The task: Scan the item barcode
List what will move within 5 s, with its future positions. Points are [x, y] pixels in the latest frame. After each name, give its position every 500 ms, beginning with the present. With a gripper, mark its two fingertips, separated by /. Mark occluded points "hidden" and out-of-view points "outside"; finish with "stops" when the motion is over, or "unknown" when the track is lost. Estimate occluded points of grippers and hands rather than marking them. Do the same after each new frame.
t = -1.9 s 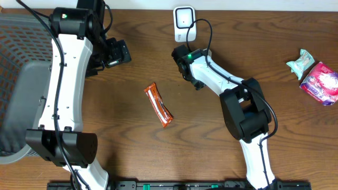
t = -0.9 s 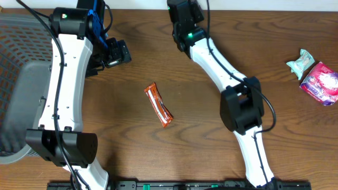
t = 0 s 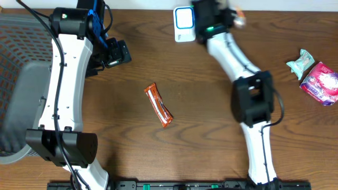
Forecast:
red-orange snack bar: [158, 105] [158, 105] [158, 105] [158, 105] [158, 105] [158, 105] [172, 98] [204, 83] [224, 79] [231, 89] [231, 89]
small orange and white pack: [238, 17] hidden hidden hidden hidden [303, 73] stops
robot's right gripper: [240, 15]/[240, 15] [305, 51]/[306, 51] [293, 65]/[318, 64] [274, 30]/[305, 37] [203, 60]/[230, 62] [153, 102]/[175, 98] [162, 108]/[162, 108] [220, 76]/[220, 76] [223, 91]/[228, 91] [210, 76]/[221, 75] [240, 78]/[244, 78]

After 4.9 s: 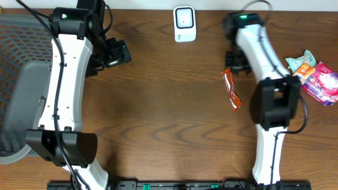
red-orange snack bar: [231, 89] [231, 89] [218, 90] [205, 90] [194, 87] [187, 87] [184, 87] [183, 87] [182, 73] [184, 38] [188, 27]
small orange and white pack: [303, 73] [303, 73] [303, 73] [303, 73] [303, 73] [303, 73] [303, 73] [303, 73] [303, 73] [303, 73] [298, 78]
robot's right gripper: [239, 74]/[245, 74] [238, 88]/[238, 88] [225, 93]/[225, 93] [206, 93]/[206, 93] [197, 89]/[197, 89] [178, 90]/[178, 90] [181, 78]/[197, 78] [185, 86]/[196, 87] [183, 87]/[183, 87] [189, 31]/[189, 31] [190, 9]/[190, 9]

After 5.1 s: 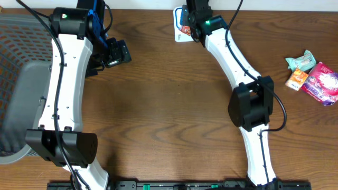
red-orange snack bar: [189, 26] [209, 29] [305, 47] [306, 62] [307, 71] stops
small orange and white pack: [297, 79] [297, 80] [296, 80] [292, 82] stops
robot's right gripper: [192, 12]/[192, 12] [215, 17]/[215, 17] [313, 42]/[313, 42] [316, 59]/[333, 69] [314, 55]/outside [286, 72]/[316, 90] [249, 125]/[279, 136] [248, 129]/[277, 140] [249, 127]/[279, 138] [239, 110]/[268, 106] [237, 106]/[266, 99]

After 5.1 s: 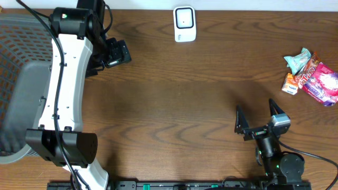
robot's left gripper: [98, 70]/[126, 61] [98, 70]/[126, 61] [98, 70]/[126, 61] [98, 70]/[126, 61] [98, 70]/[126, 61] [97, 74]/[125, 65] [89, 105]/[118, 96] [90, 116]/[117, 113] [92, 101]/[122, 105] [90, 102]/[120, 105] [88, 107]/[116, 108]
robot's right gripper: [238, 106]/[268, 99] [241, 108]/[269, 107] [243, 108]/[271, 107] stops

